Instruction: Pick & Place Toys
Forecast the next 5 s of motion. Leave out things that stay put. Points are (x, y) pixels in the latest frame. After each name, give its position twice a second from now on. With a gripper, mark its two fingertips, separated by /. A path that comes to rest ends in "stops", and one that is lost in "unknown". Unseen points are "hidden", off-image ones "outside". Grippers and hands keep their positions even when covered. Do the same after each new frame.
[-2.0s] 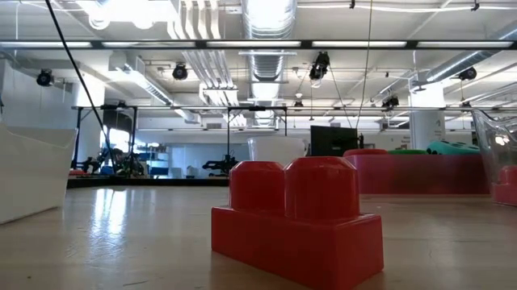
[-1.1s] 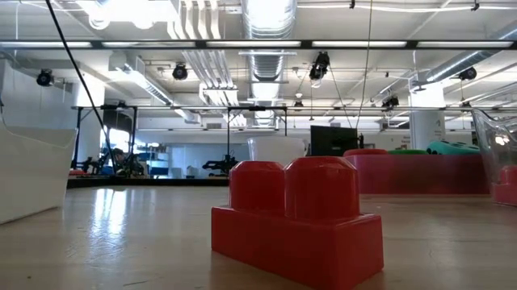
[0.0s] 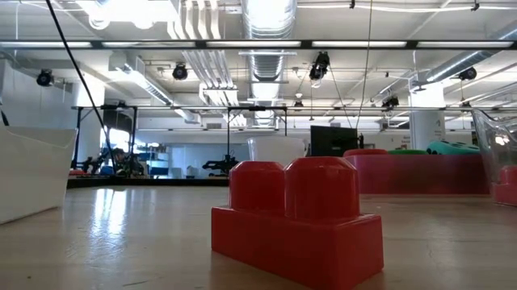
robot's right gripper: outside outside outside outside outside outside outside outside outside (253, 12)/(323, 74) (243, 133)/(324, 166)

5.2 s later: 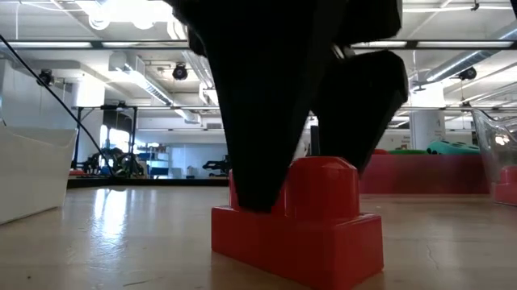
red toy building block: (296, 223) (305, 217) (319, 177) (347, 64) (424, 48) (512, 58) (512, 92) (511, 126) (512, 139) (511, 148) (509, 155)
robot's right gripper: (257, 196)/(331, 200) (310, 260)/(351, 238) (346, 228)/(356, 221) (355, 72)/(363, 77) (442, 27)/(455, 33) outside outside outside outside outside outside

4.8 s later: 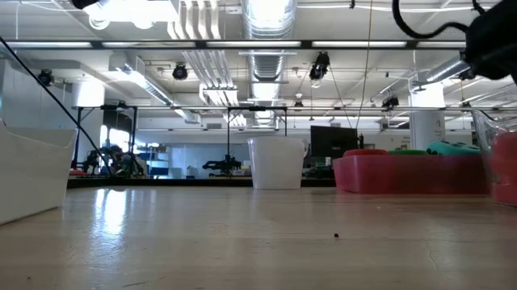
robot's left gripper: outside outside outside (133, 11)/outside (132, 30)/outside (130, 66)/(118, 33) (127, 80)/(113, 48) (126, 99)/(113, 69) (127, 107)/(112, 81) (133, 85)/(105, 58) (133, 85)/(105, 58)
robot's right gripper: outside outside outside outside outside outside outside outside/(426, 12) outside/(424, 17) stops

